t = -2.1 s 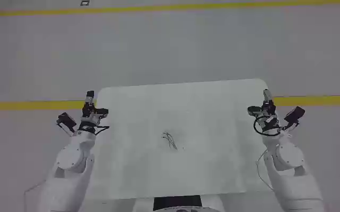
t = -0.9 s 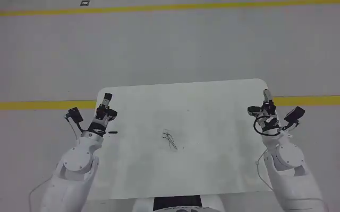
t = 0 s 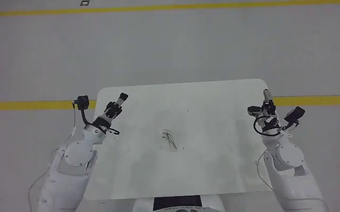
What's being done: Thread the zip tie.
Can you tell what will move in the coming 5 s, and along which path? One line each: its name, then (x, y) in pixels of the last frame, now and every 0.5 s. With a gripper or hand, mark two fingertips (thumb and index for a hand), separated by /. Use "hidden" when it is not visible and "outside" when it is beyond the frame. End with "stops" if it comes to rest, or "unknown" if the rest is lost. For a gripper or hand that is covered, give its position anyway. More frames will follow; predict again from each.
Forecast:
robot's left gripper: (115, 107)/(125, 96) (133, 113)/(153, 110) (141, 116)/(167, 120) (148, 122)/(177, 129) (150, 126)/(179, 134) (152, 127)/(180, 134) (153, 134)/(181, 144) (153, 134)/(182, 142) (151, 134)/(180, 141) (153, 137)/(182, 142) (156, 137)/(184, 144)

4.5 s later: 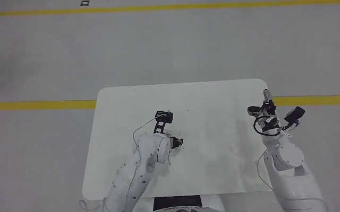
human hand on the right: outside outside outside (114, 18)/(113, 23) (195, 22)/(193, 26) (279, 34)/(280, 39) (331, 41)/(336, 45) outside outside outside outside
robot's left gripper: (153, 137)/(182, 142) (156, 137)/(184, 144) (157, 136)/(184, 144) (166, 139)/(175, 141) (168, 139)/(174, 140) (169, 138)/(175, 140) (171, 138)/(175, 139) (171, 138)/(174, 139) (172, 138)/(172, 138) (169, 139)/(169, 139) (167, 141)/(167, 141)

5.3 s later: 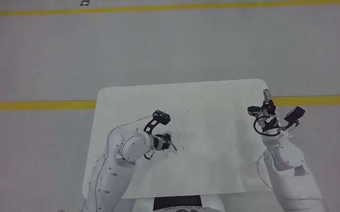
black zip tie: (167, 142) (164, 141) (161, 145) (158, 148) (157, 140) (154, 132) (152, 130) (153, 133) (151, 133) (149, 133) (148, 132)
robot's left gripper: (169, 141)/(169, 141) (165, 140)/(165, 140) (162, 143)/(162, 143) (160, 147)/(160, 147) (159, 139)/(159, 139) (156, 130)/(156, 130) (154, 127)/(154, 127) (155, 130)/(155, 130) (154, 131)/(154, 131) (149, 131)/(149, 131) (149, 130)/(149, 130)
robot's right gripper: (268, 89)/(252, 108) (268, 89)/(252, 108) (268, 89)/(252, 108) (268, 89)/(252, 108) (268, 89)/(252, 108) (268, 89)/(252, 108) (268, 89)/(252, 108) (268, 89)/(252, 108) (268, 89)/(252, 108) (268, 89)/(252, 108) (226, 93)/(228, 111)

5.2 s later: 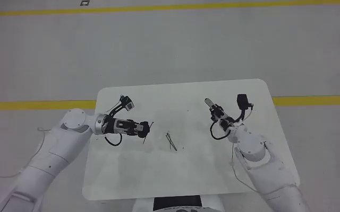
robot's right gripper: (205, 99)/(215, 115) (189, 104)/(203, 117) (174, 109)/(181, 125) (167, 109)/(170, 130) (167, 109)/(168, 132) (162, 111)/(163, 135) (163, 112)/(162, 136) (158, 121)/(158, 129) (156, 122)/(156, 129) (156, 125)/(156, 128) (157, 126)/(157, 127)

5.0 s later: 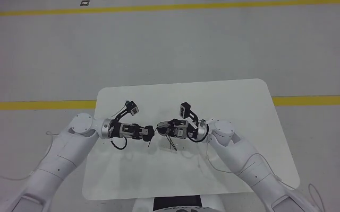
black zip tie: (152, 136) (155, 132) (164, 120) (166, 114) (167, 113) (166, 114) (164, 114) (163, 114) (163, 114) (165, 115) (165, 116)
robot's left gripper: (154, 134)/(154, 134) (154, 135)/(153, 134) (151, 138)/(148, 129) (154, 137)/(150, 126) (162, 128)/(156, 116) (163, 126)/(156, 113) (165, 123)/(158, 110) (166, 123)/(160, 109) (165, 121)/(159, 109) stops
robot's right gripper: (157, 126)/(157, 127) (158, 123)/(158, 123) (168, 111)/(168, 112) (172, 106)/(172, 107) (175, 107)/(175, 107) (174, 107)/(174, 107) (170, 107)/(169, 108) (169, 107)/(169, 107) (171, 108)/(171, 108) (172, 110)/(172, 111) (172, 111)/(172, 112)

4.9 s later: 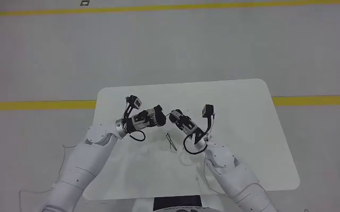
robot's left gripper: (164, 119)/(159, 108) (165, 118)/(160, 109) (164, 117)/(160, 109) (165, 117)/(160, 109) (165, 117)/(161, 109) (165, 116)/(163, 110) (166, 116)/(164, 112) (166, 116)/(164, 112) (165, 115)/(165, 113) stops

